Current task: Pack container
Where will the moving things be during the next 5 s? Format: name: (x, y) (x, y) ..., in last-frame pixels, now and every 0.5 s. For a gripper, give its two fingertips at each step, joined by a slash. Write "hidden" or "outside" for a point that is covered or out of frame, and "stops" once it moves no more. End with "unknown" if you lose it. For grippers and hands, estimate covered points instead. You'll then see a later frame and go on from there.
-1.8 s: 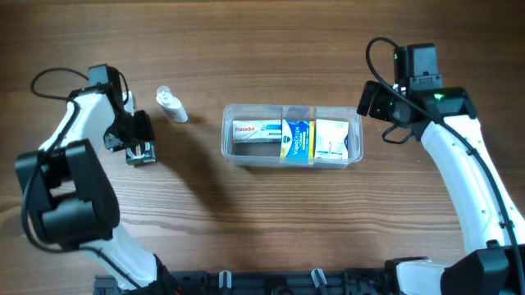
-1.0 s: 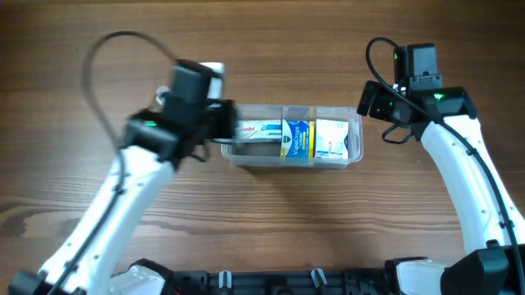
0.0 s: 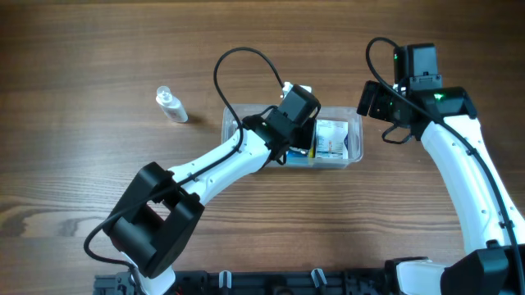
small dark green box: (300, 142) hidden hidden hidden hidden hidden hidden hidden (306, 134) stops
robot's left gripper: (293, 125)/(313, 129) (297, 118)/(316, 121) (308, 128)/(314, 129) (310, 127)/(317, 129) (288, 130)/(301, 132) (290, 136)/(303, 139) (294, 140)/(307, 142) (287, 134)/(301, 137) (293, 136)/(305, 139) (279, 119)/(301, 124) (160, 90)/(200, 82)

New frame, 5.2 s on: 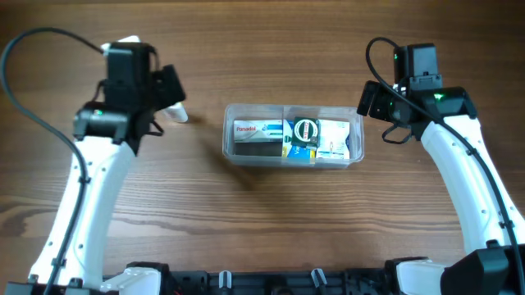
small white bottle: (171, 105) (171, 105) (171, 105) (171, 109) (171, 127) (227, 134) (262, 143) (264, 145) stops
robot's left gripper: (130, 92)/(168, 79) (144, 94)/(173, 86) (154, 98)/(172, 94) (159, 98)/(168, 97) (161, 111)/(170, 111) (230, 97)/(240, 100) (260, 123)/(269, 126) (264, 126)/(273, 129) (265, 127)/(274, 130) (262, 135)/(278, 140) (224, 127)/(245, 133)

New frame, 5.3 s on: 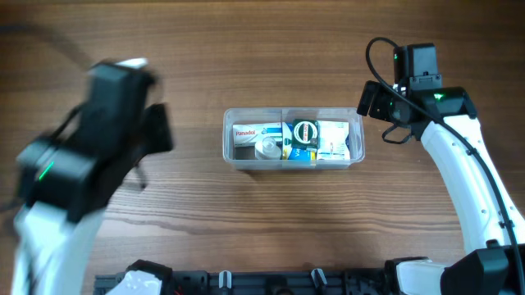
robot's left gripper: (129, 127)/(160, 122) (82, 211)/(135, 190) (138, 207)/(177, 195) (131, 204)/(172, 192) (133, 177)/(172, 167) (151, 179)/(186, 172) stops
robot's right gripper: (367, 100)/(410, 112) (367, 100)/(410, 112) (367, 100)/(410, 112) (367, 100)/(410, 112) (367, 100)/(410, 112) (367, 100)/(410, 112) (367, 100)/(410, 112) (367, 100)/(410, 112) (386, 90)/(433, 104) (395, 135)/(443, 145) (380, 167)/(423, 175)

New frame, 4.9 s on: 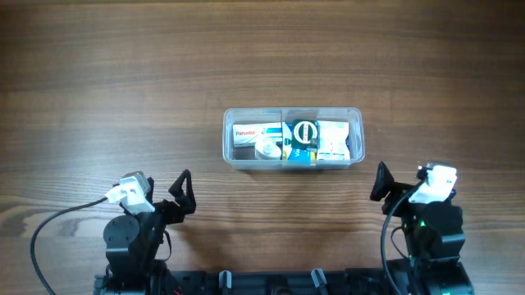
robot's left gripper: (152, 179)/(187, 172) (152, 179)/(187, 172) (152, 179)/(187, 172) (152, 179)/(187, 172) (152, 179)/(187, 172) (152, 179)/(187, 172) (152, 179)/(187, 172) (134, 182)/(169, 169) (101, 157)/(140, 144) (109, 158)/(146, 145) (116, 165)/(152, 150)
robot's right gripper: (382, 164)/(425, 172) (385, 169)/(426, 179) (391, 151)/(432, 161) (393, 147)/(432, 157) (398, 142)/(437, 151) (394, 144)/(433, 154) stops

